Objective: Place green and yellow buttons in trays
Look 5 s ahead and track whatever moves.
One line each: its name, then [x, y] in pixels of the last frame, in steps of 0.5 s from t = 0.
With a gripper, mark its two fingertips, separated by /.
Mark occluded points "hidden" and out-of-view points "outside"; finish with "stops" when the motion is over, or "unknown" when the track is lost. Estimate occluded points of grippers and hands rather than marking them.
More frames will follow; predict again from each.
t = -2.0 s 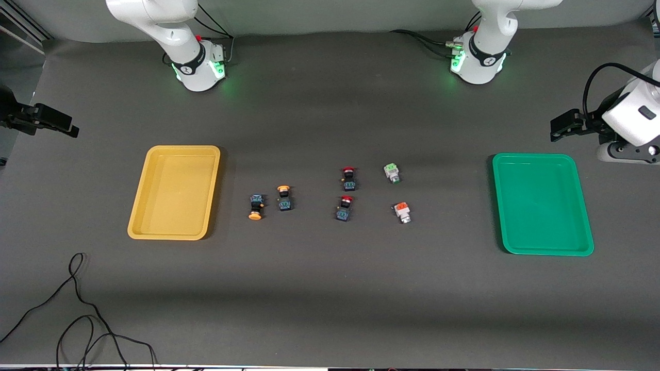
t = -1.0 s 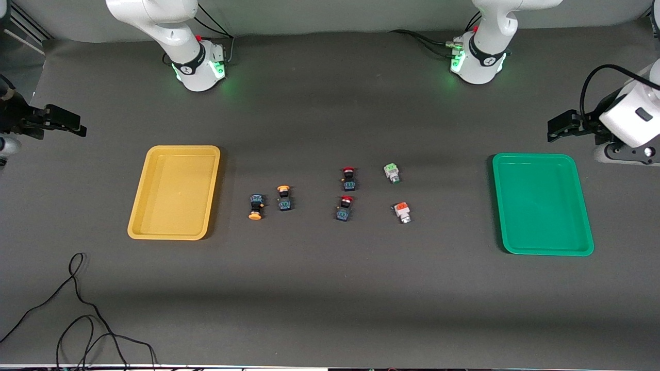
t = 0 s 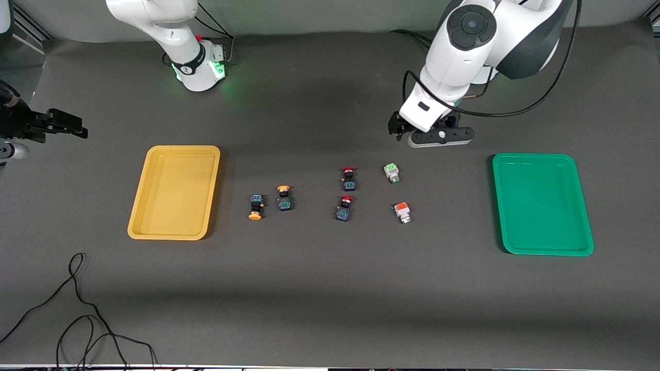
black button with yellow cap: [256, 206] [256, 206] [256, 206] [256, 206] [256, 206] [252, 205] [218, 202] [170, 196] [180, 195] [188, 198] hidden
white and green button: [392, 172] [392, 172] hidden hidden hidden hidden [507, 165] [554, 176] [527, 196] [521, 199] [521, 199]
robot's left gripper: [399, 138]/[434, 135] [391, 160]/[421, 154] [384, 177]/[410, 171] [384, 178]/[403, 172] [387, 177]/[397, 173] [413, 182]/[426, 178] [509, 167]/[524, 166] [558, 179]/[573, 179] [521, 199]/[533, 200] [525, 201]/[549, 202] [571, 198]/[610, 199]
robot's right gripper: [48, 139]/[86, 135] [101, 145]/[137, 145] [186, 177]/[218, 178] [236, 196]/[263, 199] [240, 211]/[265, 215] [246, 212]/[260, 214] [215, 208]/[225, 209] [158, 202]/[168, 202] [177, 202]/[187, 201] [173, 202]/[195, 200] [206, 197]/[233, 198]

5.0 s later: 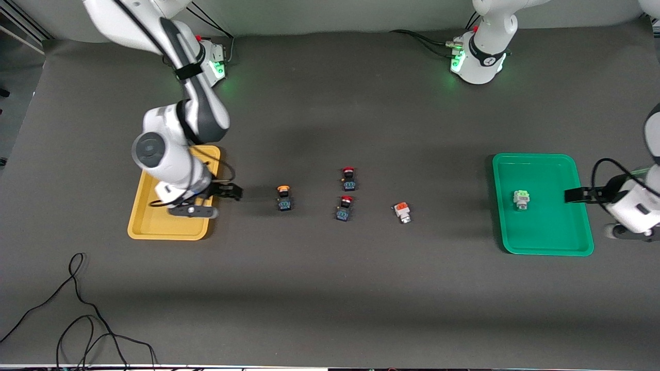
black button with yellow cap: [284, 198] [284, 198] [286, 198] [287, 199] [265, 197] [237, 195] [183, 195] [146, 191] [154, 192] [157, 193] [160, 194]
white and orange button: [402, 212] [402, 212] hidden hidden hidden hidden [455, 194] [566, 183] [567, 189] [561, 192] [554, 194]
robot's left gripper: [568, 199]/[607, 200] [469, 214]/[502, 213] [404, 207]/[434, 197] [390, 212]/[416, 201] [388, 215]/[410, 207] [398, 218]/[409, 213] [451, 196]/[465, 192] [561, 176]/[577, 176] [553, 188]/[566, 189] [548, 192]/[566, 194] [600, 181]/[637, 183]
robot's right gripper: [211, 197]/[238, 198] [255, 197]/[282, 200] [266, 206]/[292, 208] [270, 208]/[294, 210] [278, 210]/[289, 211] [258, 209]/[270, 209] [178, 209]/[191, 207] [145, 204]/[157, 201] [153, 204]/[165, 201] [145, 209]/[170, 202] [125, 207]/[151, 202]

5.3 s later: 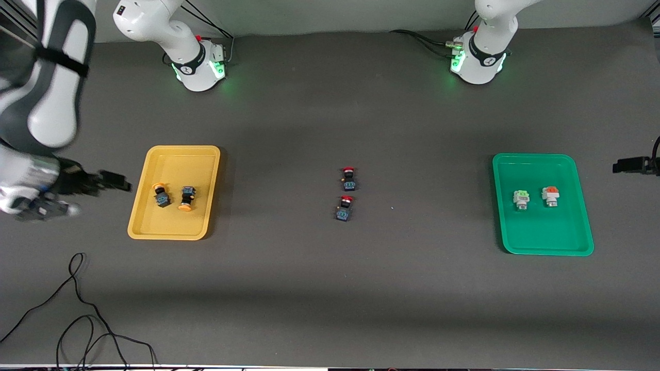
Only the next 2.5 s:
robot's left gripper: [616, 169]/[657, 171] [579, 151]/[623, 154] [553, 140]/[597, 145] stops
robot's right gripper: [101, 193]/[130, 189] [40, 153]/[79, 149] [48, 147]/[86, 152] [56, 146]/[94, 152] [53, 153]/[89, 159] [34, 146]/[71, 149]

